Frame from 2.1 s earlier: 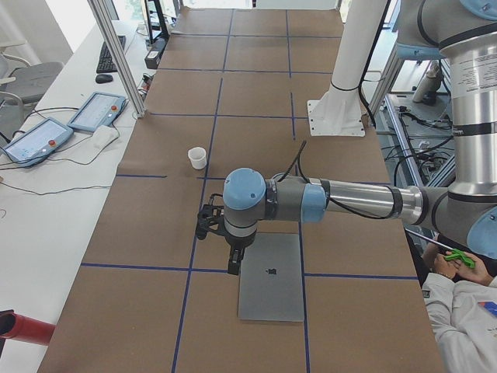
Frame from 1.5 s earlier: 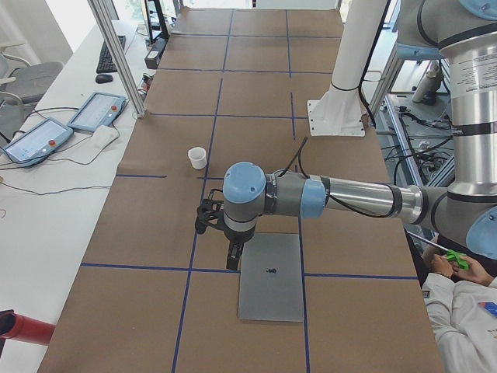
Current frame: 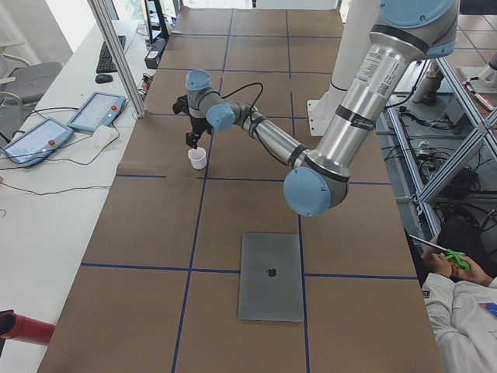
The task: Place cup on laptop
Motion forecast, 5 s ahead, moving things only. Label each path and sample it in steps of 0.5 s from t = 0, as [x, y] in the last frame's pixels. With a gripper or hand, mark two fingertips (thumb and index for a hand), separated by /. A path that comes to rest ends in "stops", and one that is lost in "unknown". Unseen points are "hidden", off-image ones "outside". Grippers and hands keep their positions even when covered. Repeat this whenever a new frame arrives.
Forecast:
white cup: [197, 158] [197, 158] [197, 158] [197, 158] [197, 158] [201, 161] [210, 167] [218, 174] [243, 222] [255, 250] [262, 263]
metal rod with green handle: [443, 250] [441, 247] [440, 244] [438, 242] [437, 239] [437, 239] [438, 242] [439, 246] stops
black robot gripper: [193, 148]/[190, 144] [179, 148]/[175, 143] [177, 149]/[171, 144] [181, 152]/[176, 147] [185, 154]/[180, 150] [191, 159]/[186, 155] [198, 165]/[193, 161] [204, 172]/[201, 168] [227, 223]/[223, 220] [239, 256]/[237, 252] [246, 272]/[245, 268]
human hand on the left: [443, 256]/[434, 253] [443, 256]/[434, 253] [443, 257]/[433, 253] [443, 257]/[432, 253] [443, 257]/[431, 253] [446, 258]/[432, 253] [450, 260]/[433, 253] [454, 261]/[435, 253] stops

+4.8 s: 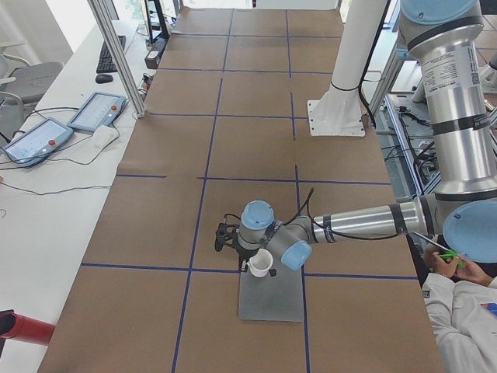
white cup: [260, 263] [264, 264] [268, 265] [272, 266] stops
black robot gripper: [244, 271]/[243, 267] [248, 273]/[248, 269] [252, 275]/[252, 271] [257, 277]/[257, 273] [255, 278]/[256, 273] [252, 273]/[253, 268] [249, 270]/[250, 264] [247, 280]/[248, 274] [255, 284]/[256, 278] [250, 283]/[252, 277] [247, 281]/[248, 274]

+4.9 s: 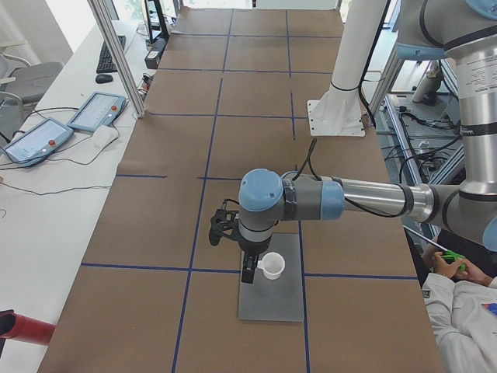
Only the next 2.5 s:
black robot gripper: [247, 283]/[248, 277] [245, 272]/[247, 266] [243, 262]/[245, 256] [242, 254]/[244, 248] stops

